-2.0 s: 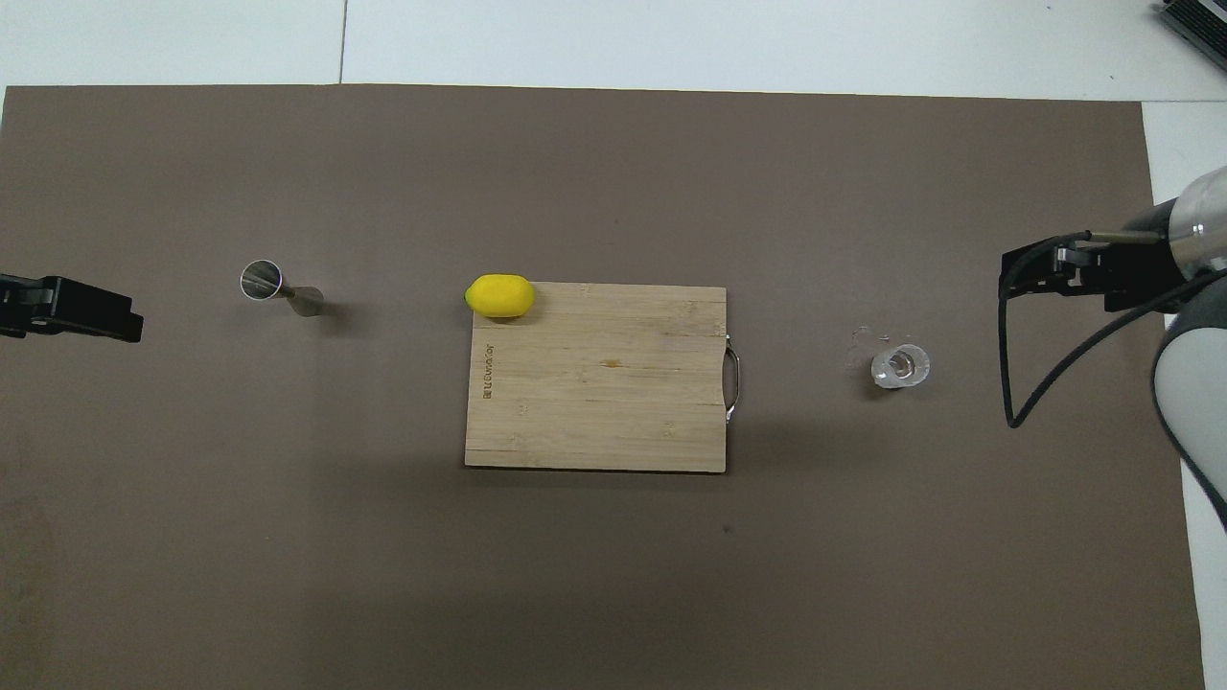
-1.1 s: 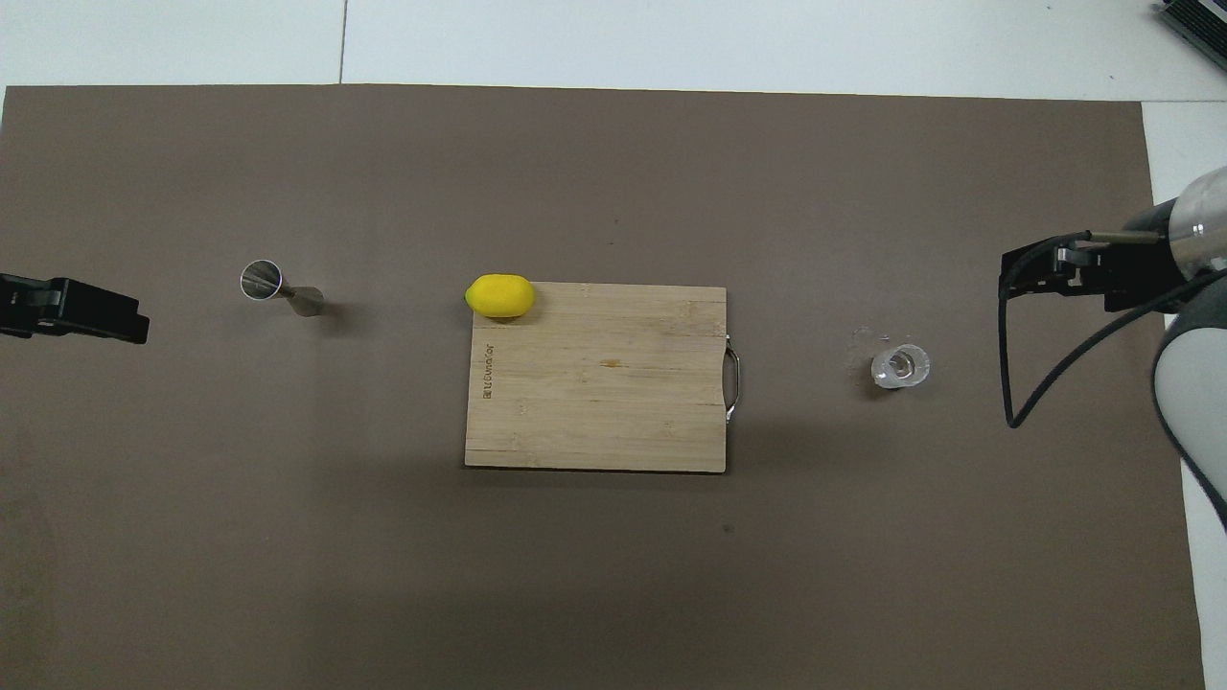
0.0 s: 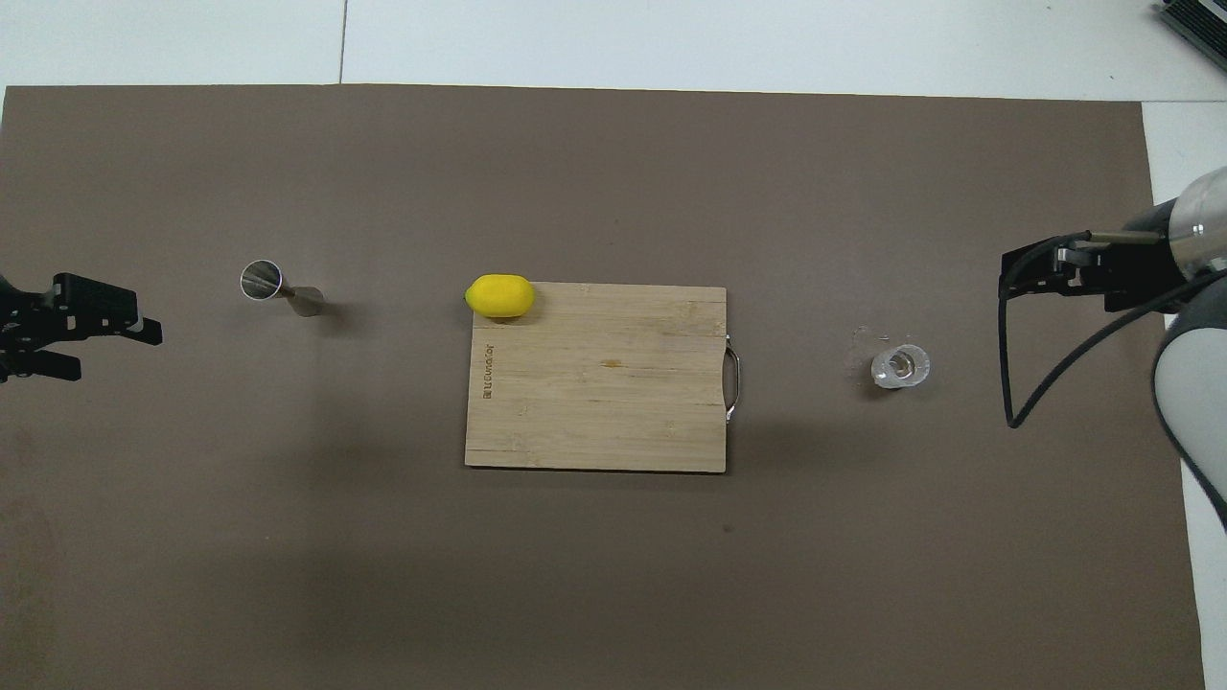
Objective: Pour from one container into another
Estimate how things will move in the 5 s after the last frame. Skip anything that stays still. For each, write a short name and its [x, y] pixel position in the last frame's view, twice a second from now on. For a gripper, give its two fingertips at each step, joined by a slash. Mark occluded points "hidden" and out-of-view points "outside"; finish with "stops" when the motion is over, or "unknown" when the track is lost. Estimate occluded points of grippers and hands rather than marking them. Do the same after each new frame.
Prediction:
metal jigger: [280, 289] [280, 289] [280, 289] [280, 289] [280, 289] [280, 289] [280, 289] [301, 279] [371, 255] [514, 265] [642, 297]
robot's left gripper: [151, 333]/[74, 367] [168, 296]/[151, 377] [180, 283]/[206, 356] [199, 273]/[233, 330] [231, 247]/[272, 301] [238, 249]/[277, 297] [255, 261]/[277, 287] [269, 251]/[289, 279] [354, 224]/[371, 259] [511, 236]/[530, 271] [636, 273]/[656, 308]

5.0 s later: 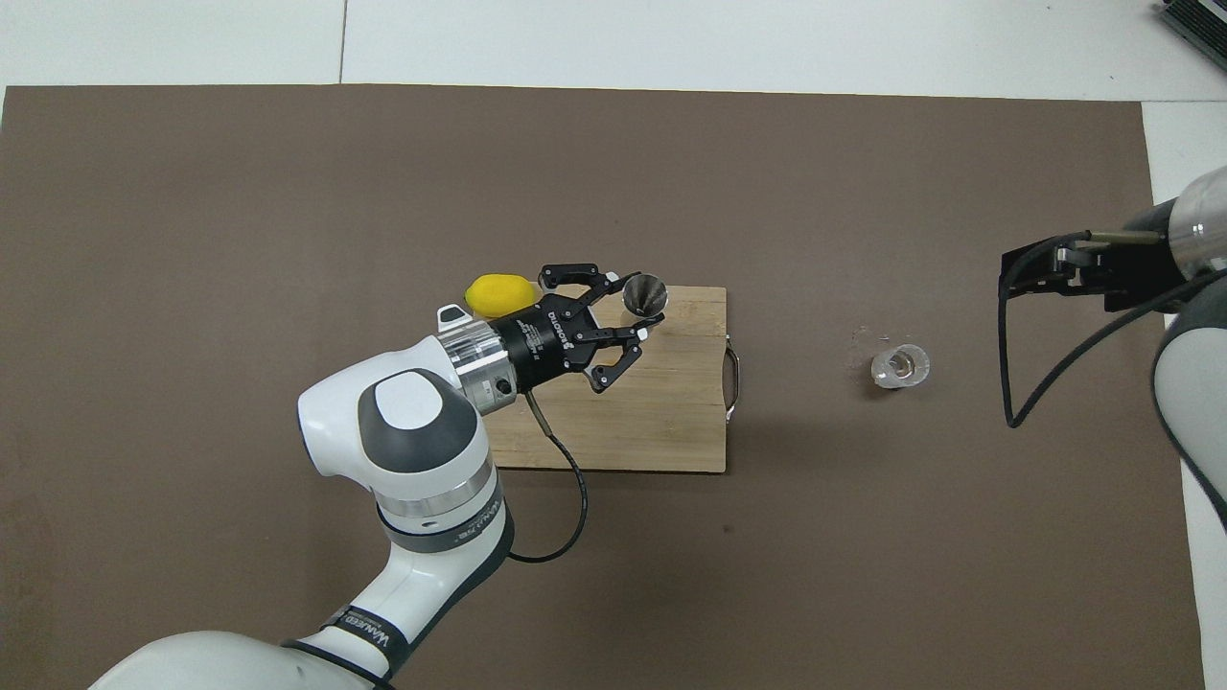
metal jigger: [644, 297] [674, 315] [671, 322] [661, 322] [658, 335] stops
robot's left gripper: [638, 274]/[658, 309] [673, 294]/[691, 328] [668, 301]/[685, 335] [658, 296]/[676, 330] [648, 290]/[682, 354] [633, 275]/[672, 348] [529, 213]/[561, 295] [383, 148]/[405, 232] [286, 158]/[264, 237] [263, 246]/[188, 282] [188, 329]/[89, 331]
robot's right gripper: [1108, 297]/[1007, 286] [1108, 299]/[1007, 288] [1108, 302]/[1007, 290] [1108, 302]/[1007, 290] [1082, 317]/[991, 276] [1018, 343]/[967, 271] [973, 358]/[952, 286] [949, 373]/[934, 304] [918, 392]/[906, 328] [907, 395]/[896, 336] [899, 387]/[891, 340]

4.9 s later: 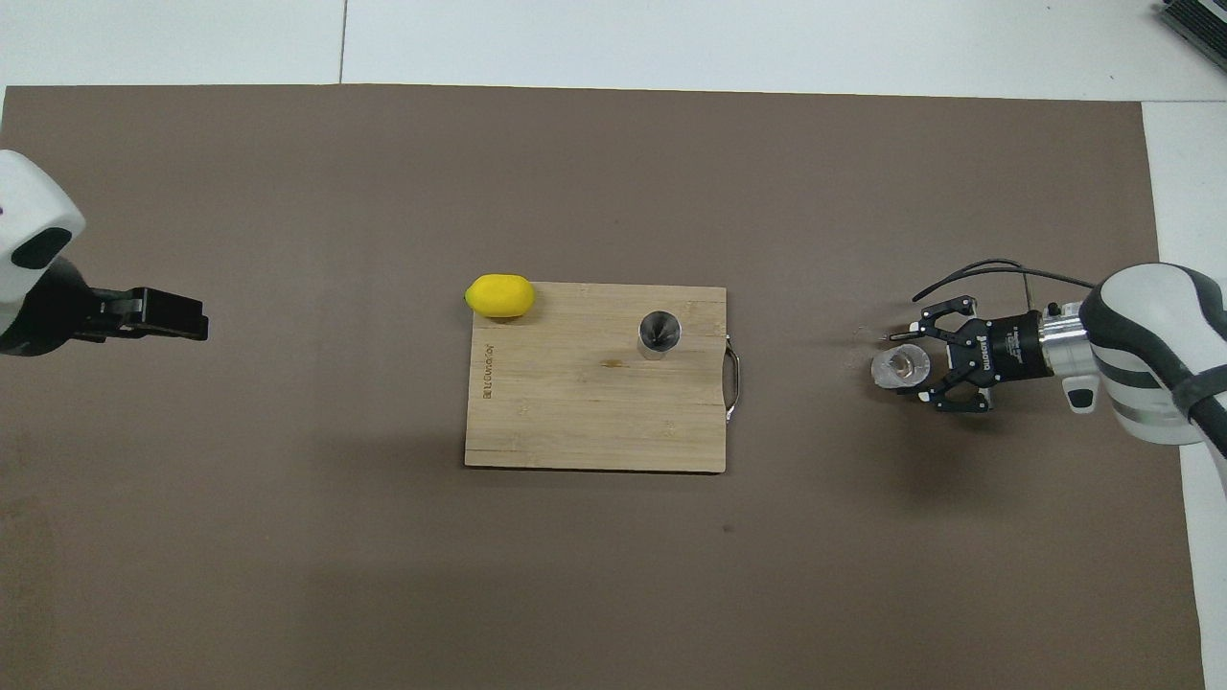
small clear glass: [899, 368] [894, 355] [825, 334] [759, 322] [732, 329] [716, 323] [703, 320] [692, 324] hidden hidden [698, 314]
robot's left gripper: [198, 325]/[103, 329] [108, 337]/outside [135, 335]/[24, 332] stops
robot's right gripper: [899, 388]/[892, 339] [893, 370]/[889, 334] [825, 353]/[819, 315] [766, 345]/[758, 306] [727, 348]/[719, 309] [735, 343]/[724, 303] [723, 337]/[709, 298] stops

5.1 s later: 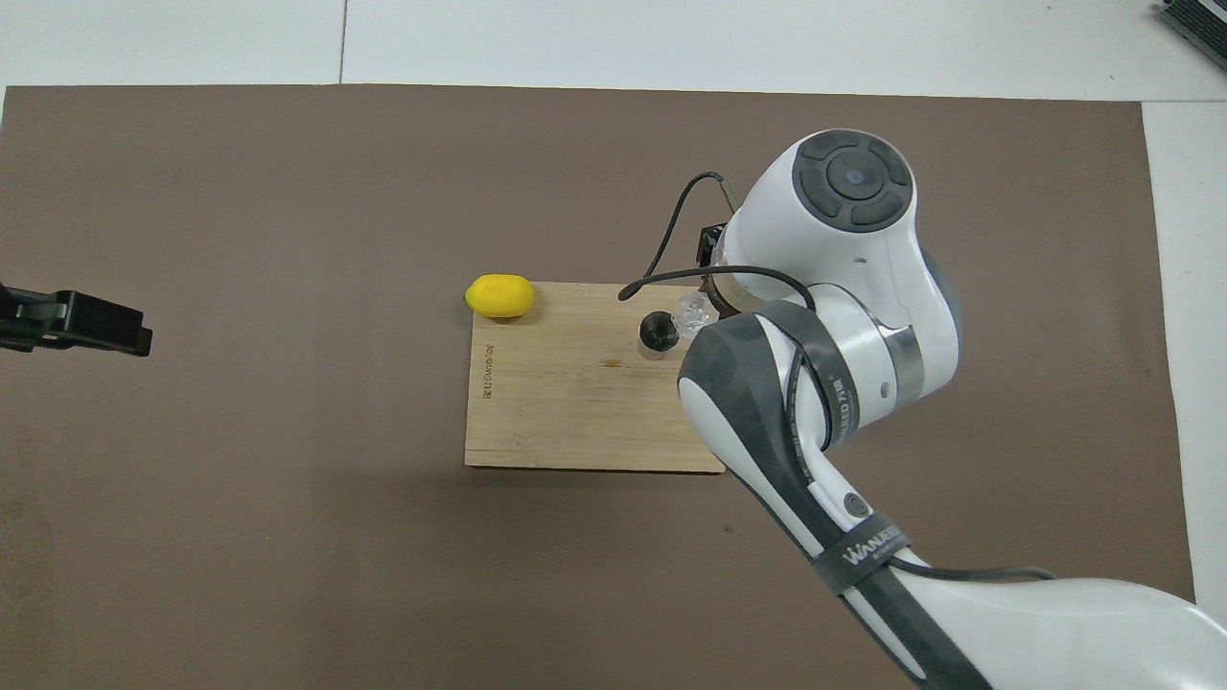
small clear glass: [698, 314] [735, 299] [828, 302] [880, 343] [884, 360] stops
robot's right gripper: [720, 332]/[708, 293] [746, 318]/[739, 278] [837, 326]/[830, 288] [879, 361]/[872, 324] [879, 378]/[873, 343] [878, 375]/[874, 340] [938, 372]/[928, 301] [979, 380]/[934, 317] [994, 349]/[917, 321] [1065, 300]/[969, 284] [1087, 317]/[985, 308]

